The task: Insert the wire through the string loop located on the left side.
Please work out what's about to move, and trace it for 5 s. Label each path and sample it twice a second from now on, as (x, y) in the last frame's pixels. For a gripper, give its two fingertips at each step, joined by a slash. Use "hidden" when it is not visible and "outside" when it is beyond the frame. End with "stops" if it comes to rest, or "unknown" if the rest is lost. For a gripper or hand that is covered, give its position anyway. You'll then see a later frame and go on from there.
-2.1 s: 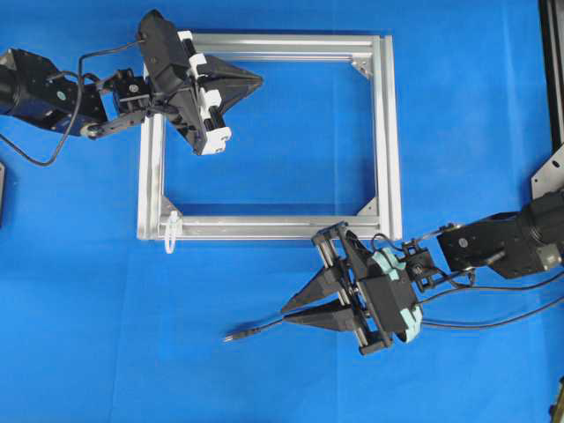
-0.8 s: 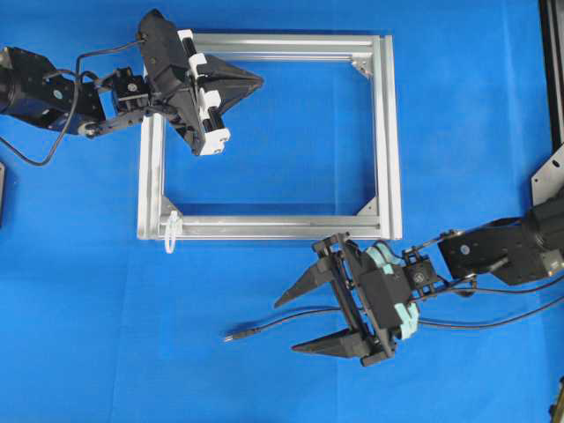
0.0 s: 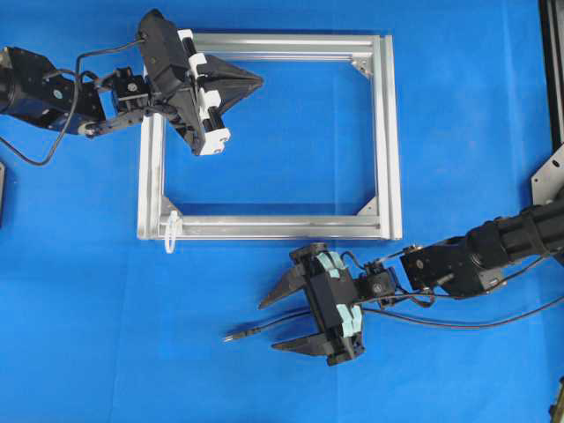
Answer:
black wire with plug: (395, 317) (395, 317) (394, 316) (392, 309) (392, 308) (392, 308) (392, 308) (389, 283) (386, 258) (383, 253) (366, 262)
robot's right gripper: (276, 354)/(262, 303) (269, 329)/(269, 328) (266, 329)/(266, 329) (269, 321)/(269, 321) (270, 321)/(269, 320) (270, 321)/(269, 320) (269, 321)/(269, 320) (267, 306)/(267, 306) (265, 227)/(265, 226) (255, 224)/(255, 224) (222, 223)/(222, 223)

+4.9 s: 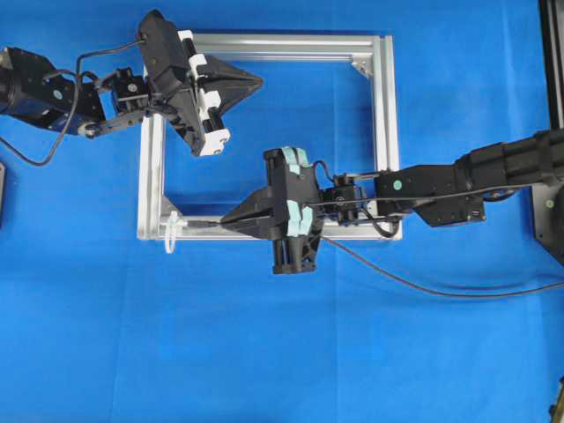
black wire with plug: (367, 263) (363, 262) (363, 262) (363, 262) (363, 262) (362, 263) (351, 265) (342, 267) stops
robot's left gripper: (262, 81)/(263, 84) (261, 78)/(263, 82) (262, 78)/(263, 82) (261, 79)/(263, 82) (262, 78)/(263, 82) (261, 78)/(263, 81) (261, 78)/(263, 82) (261, 78)/(263, 82) (261, 78)/(263, 82) (196, 81)/(198, 84) (142, 91)/(144, 95)
robot's right gripper: (225, 224)/(225, 223) (220, 224)/(220, 223) (221, 224)/(221, 224) (221, 224)/(221, 224) (220, 224)/(220, 224) (220, 226)/(220, 225) (196, 226)/(196, 226) (176, 222)/(176, 222) stops

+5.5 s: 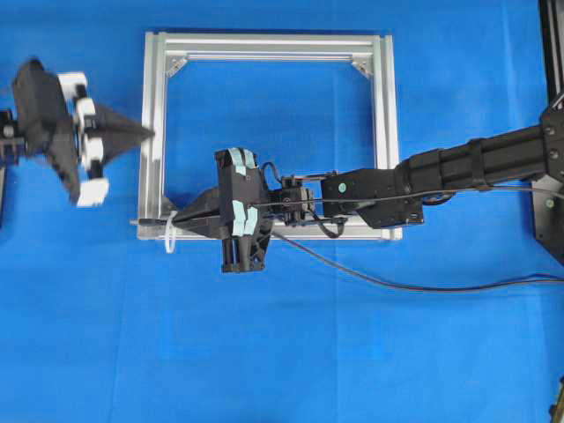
black wire with plug: (342, 267) (342, 267) (342, 267) (342, 267) (342, 267) (342, 267) (342, 267) (342, 269) (342, 270) (342, 273) (328, 280)
robot's left gripper: (153, 135)/(154, 139) (145, 219)/(144, 223) (144, 226)/(143, 230) (152, 196)/(140, 258) (154, 197)/(144, 257) (161, 201)/(151, 259) (161, 201)/(151, 258) (158, 224)/(157, 232) (158, 224)/(157, 233) (158, 224)/(157, 233) (122, 223)/(121, 231)
robot's right gripper: (176, 222)/(176, 222) (176, 222)/(176, 222) (175, 222)/(175, 221) (175, 222)/(175, 222) (174, 222)/(174, 222) (174, 222)/(174, 221) (174, 222)/(174, 221) (174, 222)/(174, 222) (175, 226)/(175, 222) (182, 258)/(183, 197) (186, 264)/(187, 202)

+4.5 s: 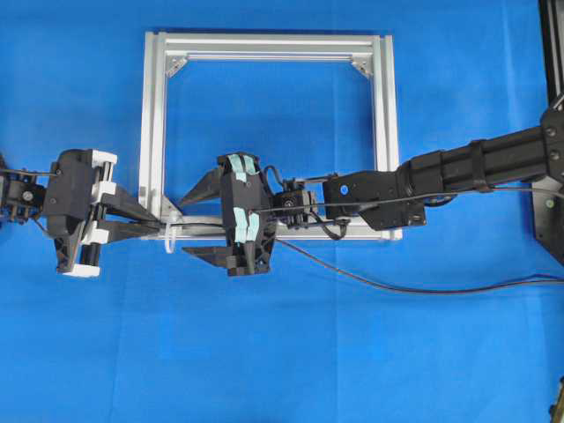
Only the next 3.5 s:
black wire with plug: (342, 272) (328, 280) (321, 286) (314, 291) (315, 292) (319, 287) stops
robot's left gripper: (158, 224)/(157, 233) (123, 223)/(122, 232) (82, 224)/(81, 232) (77, 228)/(77, 236) (81, 218)/(73, 263) (82, 216)/(73, 262) (81, 188)/(66, 240) (81, 184)/(68, 236)
robot's right gripper: (182, 258)/(183, 197) (186, 263)/(187, 202) (187, 267)/(187, 205) (187, 272)/(187, 209) (187, 272)/(187, 209) (178, 268)/(177, 201) (174, 261)/(172, 188) (175, 261)/(173, 187)

